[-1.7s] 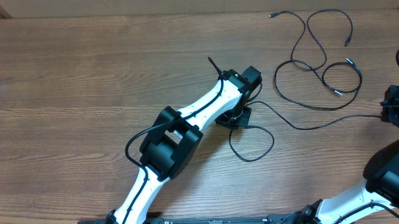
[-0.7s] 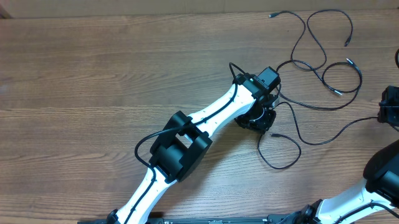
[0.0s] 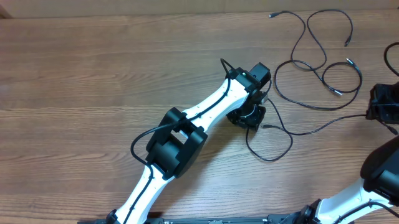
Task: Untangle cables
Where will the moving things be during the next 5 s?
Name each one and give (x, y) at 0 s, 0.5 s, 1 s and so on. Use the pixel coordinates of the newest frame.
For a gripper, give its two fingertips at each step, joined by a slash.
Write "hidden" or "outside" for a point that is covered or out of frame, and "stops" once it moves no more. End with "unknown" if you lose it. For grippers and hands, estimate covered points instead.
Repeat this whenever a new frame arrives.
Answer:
black USB cable: (300, 129) (292, 126) (291, 124) (291, 123) (289, 125) (290, 129) stops
robot's left gripper: (248, 128)/(257, 130) (251, 130)/(258, 133) (250, 121)/(254, 123) (247, 112)/(254, 115) (229, 101)/(240, 103) (228, 101)/(241, 103) (226, 101)/(240, 103) (222, 101)/(240, 104) (217, 100)/(244, 104) stops
robot's right gripper: (369, 118)/(369, 118) (353, 103)/(353, 103) (356, 100)/(356, 100) (364, 90)/(364, 90) (353, 105)/(353, 105) (345, 100)/(352, 107) (340, 86)/(366, 109) (389, 78)/outside (393, 104)/outside (370, 114)/(379, 127) (365, 113)/(372, 123)

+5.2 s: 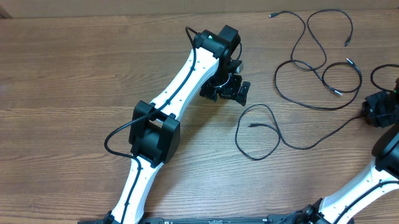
black USB cable: (291, 131) (292, 132) (296, 128) (300, 125) (299, 121) (287, 118) (272, 124) (263, 137) (270, 144) (276, 143) (276, 143)
robot's left gripper: (218, 100)/(245, 104) (218, 100)/(245, 103) (218, 100)/(245, 103) (218, 99)/(245, 103) (219, 97)/(246, 101) (219, 97)/(246, 101) (209, 93)/(236, 93) (201, 91)/(228, 89) (184, 86)/(211, 80) (184, 87)/(211, 81) (188, 90)/(216, 86)
robot's right gripper: (364, 114)/(370, 124) (365, 118)/(367, 121) (382, 108)/(382, 108) outside outside (348, 62)/(348, 62) (294, 85)/(294, 85) (266, 108)/(266, 108) (253, 126)/(253, 126) (254, 124)/(263, 127) (260, 112)/(286, 125)

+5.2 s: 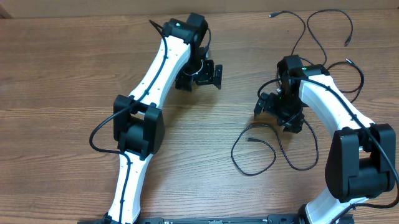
black USB cable: (276, 143) (276, 143) (277, 144) (280, 145) (291, 137) (311, 132) (328, 136) (335, 142) (335, 142) (333, 142) (331, 145)
robot's right gripper: (256, 119)/(283, 131) (253, 122)/(277, 136) (254, 124)/(271, 137) (259, 128)/(267, 135) (270, 128)/(270, 128) (302, 122)/(302, 122) (345, 126)/(345, 126) (337, 109)/(343, 116) (322, 126)/(334, 139) (308, 139)/(318, 150) (308, 150)/(308, 150)

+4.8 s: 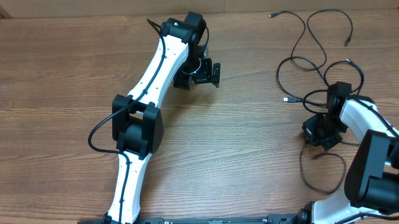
black USB cable: (330, 143) (333, 147) (332, 147) (331, 148) (330, 148) (327, 147) (325, 139) (324, 134) stops
robot's right gripper: (309, 143)/(309, 144) (317, 147)/(317, 147) (326, 125)/(326, 125) (322, 122)/(325, 135) (300, 143)/(305, 153) (300, 148)/(301, 149) (306, 132)/(306, 132) (321, 117)/(321, 118) (327, 101)/(329, 112) (339, 105)/(344, 120) (359, 119)/(365, 135)

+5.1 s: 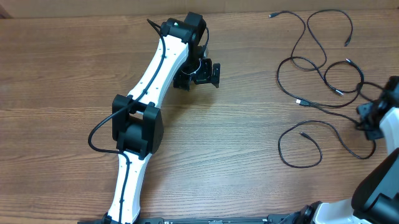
black USB cable: (324, 134) (324, 134) (324, 134) (324, 134) (325, 136) (333, 150) (333, 154) stops
robot's right gripper: (366, 117)/(372, 133) (359, 119)/(367, 138) (352, 118)/(360, 137) (349, 119)/(357, 135) (349, 121)/(350, 124) (341, 120)/(341, 120) (339, 121)/(340, 122) (332, 115)/(349, 140) (318, 119)/(339, 145) (289, 151)/(309, 175) (291, 155)/(302, 169)

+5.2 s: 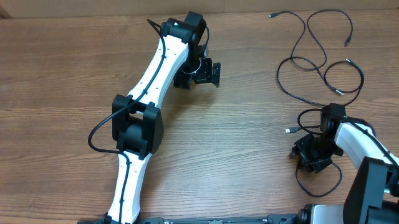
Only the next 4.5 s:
black USB cable: (330, 153) (326, 152) (323, 150) (323, 149) (325, 147) stops
robot's right gripper: (293, 158)/(299, 167) (293, 162)/(293, 162) (291, 155)/(291, 155) (293, 145)/(293, 145) (292, 133)/(295, 145) (317, 97)/(327, 121) (322, 106)/(333, 127) (322, 107)/(332, 127) stops

